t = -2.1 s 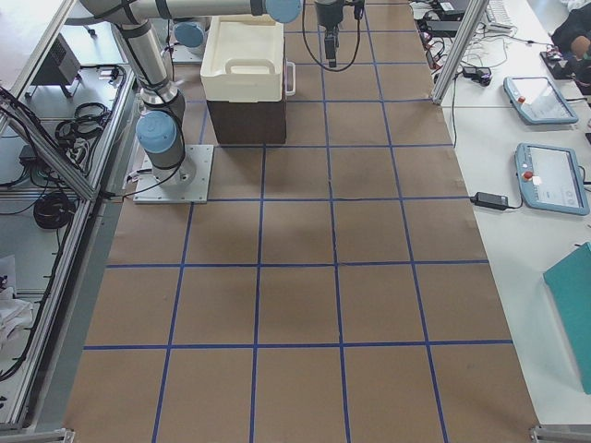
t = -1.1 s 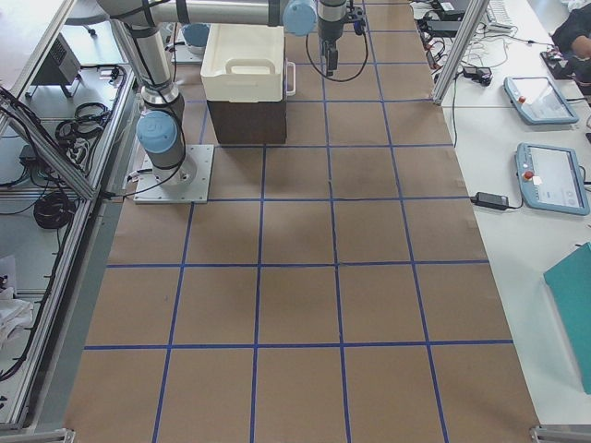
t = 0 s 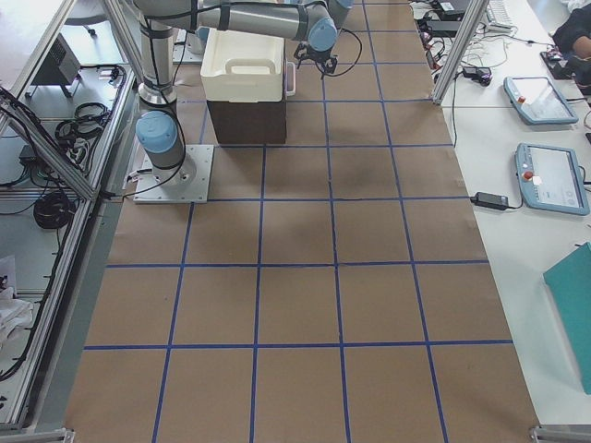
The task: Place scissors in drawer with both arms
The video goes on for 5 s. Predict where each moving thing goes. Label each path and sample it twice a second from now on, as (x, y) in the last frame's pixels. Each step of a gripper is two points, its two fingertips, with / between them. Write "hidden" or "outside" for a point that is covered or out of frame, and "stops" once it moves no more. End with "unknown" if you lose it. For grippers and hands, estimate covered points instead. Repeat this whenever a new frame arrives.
wooden drawer with white handle: (262, 82) (262, 82) (262, 82) (262, 82) (263, 82) (265, 82) (273, 82) (281, 81) (289, 82) (295, 82) (302, 83)
right gripper: (322, 78)/(298, 68) (320, 81)/(295, 74) (316, 83)/(292, 76) (312, 85)/(290, 78) (310, 86)/(290, 80) (310, 88)/(294, 82) (318, 86)/(302, 82) (326, 85)/(310, 81) (333, 83)/(317, 81) (340, 83)/(324, 81) (347, 84)/(331, 81)

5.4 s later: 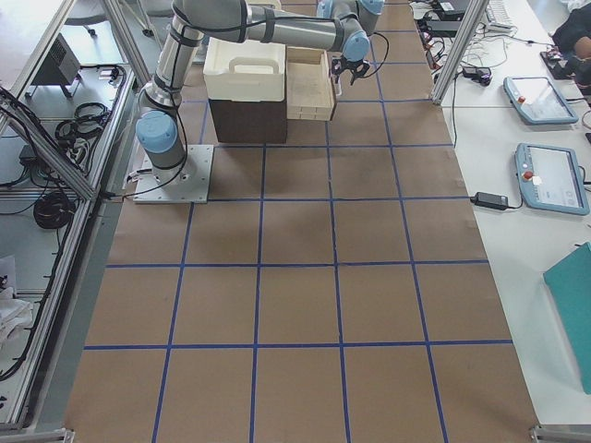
orange-handled scissors: hidden hidden hidden hidden hidden hidden hidden hidden (307, 51) (307, 60) (306, 69)
left gripper: outside outside outside outside outside outside (313, 29)/(317, 29) (310, 36)/(314, 36) (305, 47)/(309, 47) (303, 55)/(307, 55) (301, 64)/(306, 64)
right gripper: (352, 85)/(336, 82) (359, 79)/(339, 75) (367, 73)/(343, 69) (357, 73)/(335, 65) (342, 74)/(325, 62) (329, 74)/(319, 61) (318, 73)/(315, 61) stops

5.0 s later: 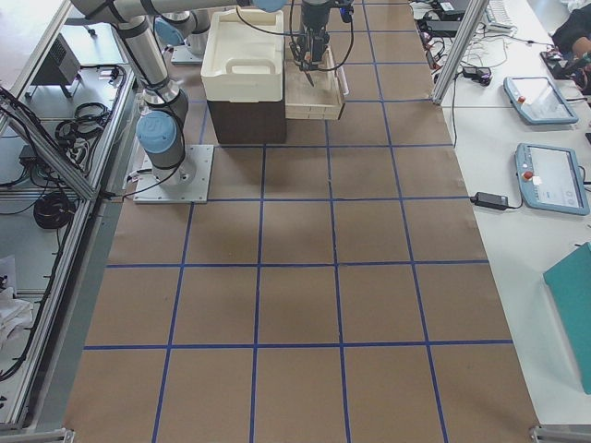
right gripper: (314, 70)/(314, 61) (314, 70)/(314, 61) (314, 70)/(314, 61) (315, 70)/(315, 61) (318, 69)/(318, 60) (323, 68)/(322, 59) stops

